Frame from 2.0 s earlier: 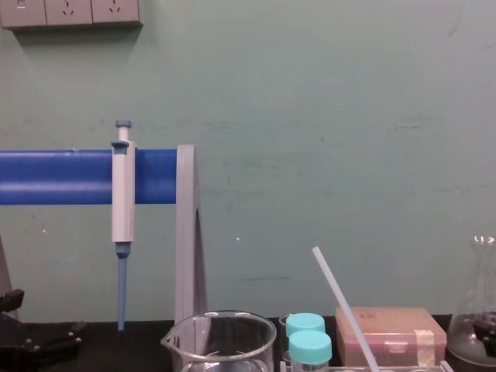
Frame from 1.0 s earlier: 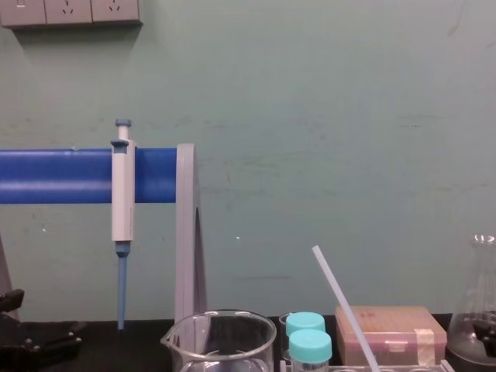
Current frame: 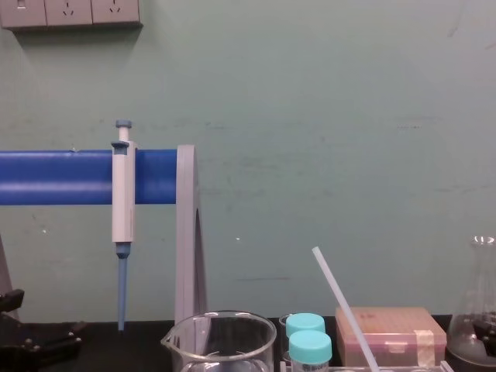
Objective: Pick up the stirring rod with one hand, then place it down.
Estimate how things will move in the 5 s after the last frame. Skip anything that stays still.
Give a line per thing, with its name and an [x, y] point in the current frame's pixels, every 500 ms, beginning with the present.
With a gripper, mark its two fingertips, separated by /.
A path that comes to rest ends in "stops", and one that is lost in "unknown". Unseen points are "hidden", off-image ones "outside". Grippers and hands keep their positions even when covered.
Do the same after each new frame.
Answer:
translucent white stirring rod: [362, 340] [362, 340] [362, 340] [362, 340] [362, 340] [362, 340] [365, 340] [370, 339] [374, 335] [370, 301] [387, 243]
right gripper: [475, 328]/[494, 316] [422, 266]/[474, 253] [341, 264]/[387, 252] [308, 280]/[354, 267] [308, 290]/[354, 276] [313, 294]/[355, 281] [320, 291]/[347, 282] [329, 287]/[342, 282] [334, 282]/[346, 278] [339, 244]/[350, 239] [362, 184]/[374, 179]

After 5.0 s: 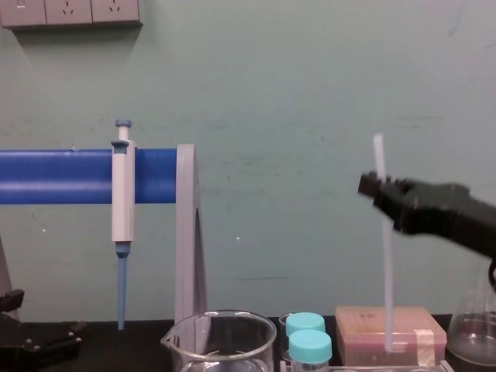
translucent white stirring rod: [387, 243] [429, 168] [439, 170] [436, 173] [432, 176] [429, 178] stops
right gripper: [362, 184]/[374, 179] [408, 109]/[422, 105] [420, 110]/[433, 106] [417, 113]/[430, 109] [413, 116]/[426, 112] [409, 119]/[422, 115] stops

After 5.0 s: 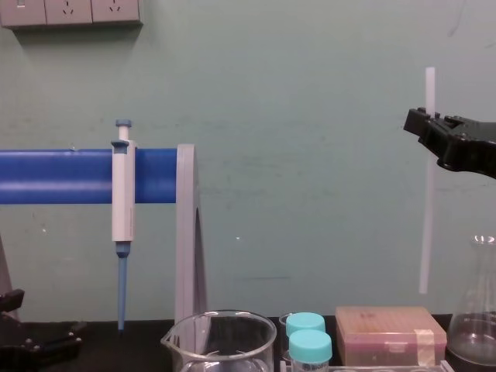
translucent white stirring rod: [429, 181] [413, 209] [397, 238] [386, 261] [383, 275] [385, 299] [387, 319] [387, 328] [386, 335] [375, 335] [376, 336]
right gripper: [408, 119]/[421, 115] [390, 148]/[403, 143] [373, 176]/[385, 171] [362, 199]/[373, 194] [359, 213]/[370, 208] [360, 236]/[371, 231] [362, 256]/[372, 250] [361, 266]/[371, 260] [359, 274]/[370, 268] [345, 276]/[372, 261] [337, 281]/[379, 258]

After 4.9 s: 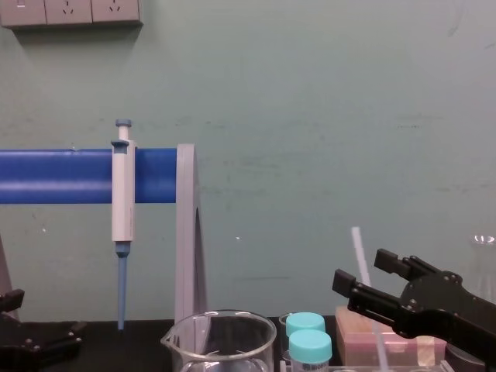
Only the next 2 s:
translucent white stirring rod: [377, 335] [370, 343] stops
right gripper: [337, 281]/[379, 258] [336, 282]/[381, 257] [404, 259]/[458, 247] [447, 320]/[494, 308] [446, 336]/[494, 323]

